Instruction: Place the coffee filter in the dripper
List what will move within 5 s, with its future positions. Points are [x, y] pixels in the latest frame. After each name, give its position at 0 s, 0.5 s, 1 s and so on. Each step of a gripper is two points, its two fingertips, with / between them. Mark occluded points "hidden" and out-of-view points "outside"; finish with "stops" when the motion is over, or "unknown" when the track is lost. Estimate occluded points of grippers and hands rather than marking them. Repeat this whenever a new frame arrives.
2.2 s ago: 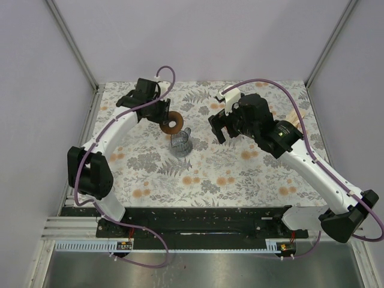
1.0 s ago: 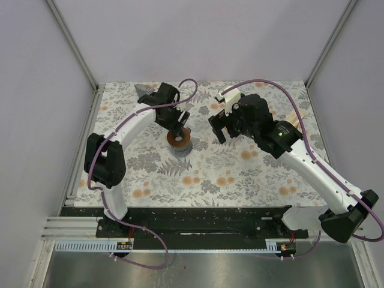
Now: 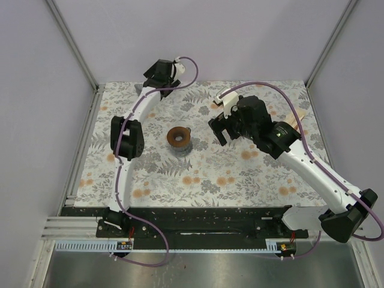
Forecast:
ribbed glass dripper: [144, 91] [144, 91] [143, 91] [140, 91] [140, 93] [153, 105] [167, 116] [172, 124] [173, 128] [174, 126] [175, 121]
robot's left gripper: [148, 75]/[161, 88] [153, 82]/[154, 100] [148, 88]/[147, 104] [147, 102]/[147, 102] [145, 95]/[145, 95] [153, 83]/[153, 84] [173, 122]/[173, 123] [180, 147]/[180, 148] [181, 148]/[181, 149] [180, 136]/[180, 153] [141, 98]/[163, 111]
robot's right gripper: [215, 132]/[232, 117] [214, 134]/[231, 118] [215, 140]/[230, 124] [214, 141]/[229, 124] [215, 139]/[231, 122] [227, 117]/[249, 107] [228, 100]/[250, 93] [192, 113]/[203, 108] [176, 132]/[181, 131] [181, 130]/[181, 130] [184, 115]/[184, 115]

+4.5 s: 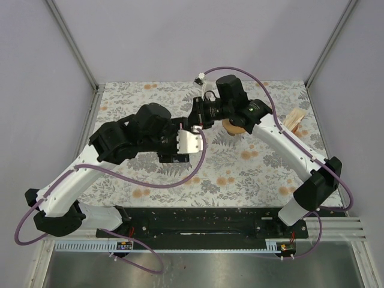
robot's left gripper: [180, 131]/[181, 152] [136, 98]/[158, 108] [147, 121]/[163, 121] [155, 124]/[164, 123] [164, 128]/[166, 128] [167, 128]/[168, 128] [167, 127]/[168, 127] [162, 130]/[168, 129] [155, 123]/[170, 123] [137, 119]/[156, 122] [137, 128]/[155, 131]
robot's right gripper: [182, 129]/[182, 129] [184, 115]/[184, 115] [186, 122]/[186, 122] [185, 125]/[185, 125] [184, 126]/[184, 126] [185, 127]/[185, 127] [185, 126]/[185, 126] [185, 129]/[188, 128] [180, 120]/[189, 117] [228, 91]/[249, 85] [293, 110]/[300, 113]

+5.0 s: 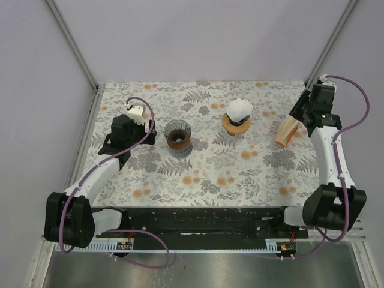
robot's left gripper: [137, 128]/[156, 132] [141, 131]/[159, 135] [143, 134]/[160, 137] stops
robot's right gripper: [293, 110]/[299, 114] [283, 116]/[293, 120] [286, 112]/[291, 113] [285, 114]/[290, 115] [287, 116]/[288, 116] [288, 116]/[289, 117] [287, 117]/[289, 118] [285, 118]/[288, 119] [286, 120]/[288, 120] stops

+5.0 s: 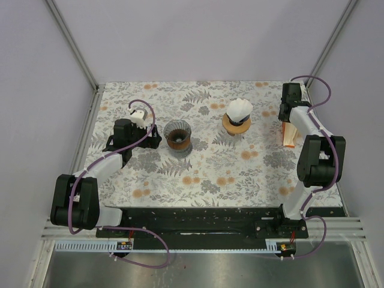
white paper coffee filter: hidden hidden hidden hidden [291, 125] [291, 122] [275, 110] [246, 98] [227, 106] [207, 115] [199, 126]
robot's left gripper: [144, 135]/[161, 138] [145, 135]/[161, 138] [145, 136]/[161, 139] [145, 136]/[162, 139] [146, 136]/[162, 139] [144, 131]/[160, 135] [148, 102]/[165, 111] [169, 95]/[185, 114] [184, 109]/[192, 130] [192, 119]/[196, 132] [192, 131]/[192, 131]
robot's right gripper: [288, 120]/[289, 120] [288, 119]/[289, 119] [288, 120]/[288, 120] [290, 118]/[290, 118] [291, 116]/[291, 116] [294, 111]/[294, 111] [286, 92]/[286, 92] [248, 86]/[248, 86] [216, 99]/[216, 99] [204, 105]/[204, 105] [205, 112]/[210, 105]

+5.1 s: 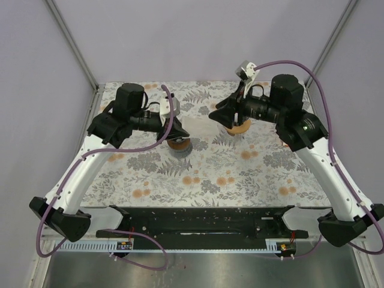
white paper coffee filter: [199, 128] [193, 143] [193, 145] [192, 140] [188, 124] [183, 111] [177, 116] [170, 117] [170, 125] [172, 130] [172, 129]
robot's left gripper: [190, 134]/[190, 134] [184, 148]/[184, 148] [183, 149]/[183, 149] [184, 149]/[184, 149] [165, 110]/[176, 130] [149, 107]/[167, 114] [153, 115]/[172, 117] [159, 118]/[163, 118] [161, 123]/[161, 123] [165, 127]/[165, 127] [166, 127]/[166, 127]
robot's right gripper: [209, 115]/[216, 106] [209, 135]/[215, 122] [207, 143]/[210, 134] [203, 144]/[203, 140] [202, 125]/[202, 125] [191, 111]/[191, 111] [185, 116]/[185, 116] [180, 118]/[180, 118] [182, 119]/[182, 119] [173, 126]/[181, 122] [169, 129]/[178, 123]

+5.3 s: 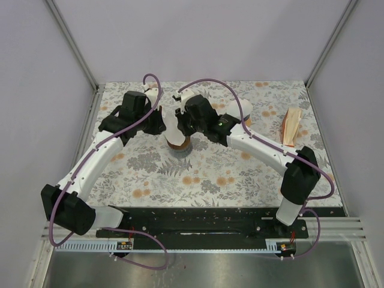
robot's left gripper: [165, 128]/[165, 128] [165, 127]/[165, 127] [163, 128]/[165, 129] [163, 128]/[166, 130] [162, 127]/[169, 130] [157, 123]/[170, 128] [151, 119]/[165, 123] [144, 117]/[160, 118] [150, 126]/[164, 124] [152, 132]/[164, 129] [156, 133]/[166, 130]
robot's right gripper: [178, 127]/[180, 126] [180, 119]/[180, 119] [181, 125]/[181, 125] [183, 130]/[183, 130] [180, 129]/[186, 126] [177, 123]/[185, 119] [169, 128]/[169, 128] [174, 134]/[174, 134] [177, 138]/[177, 138] [178, 141]/[178, 141] [178, 142]/[178, 142]

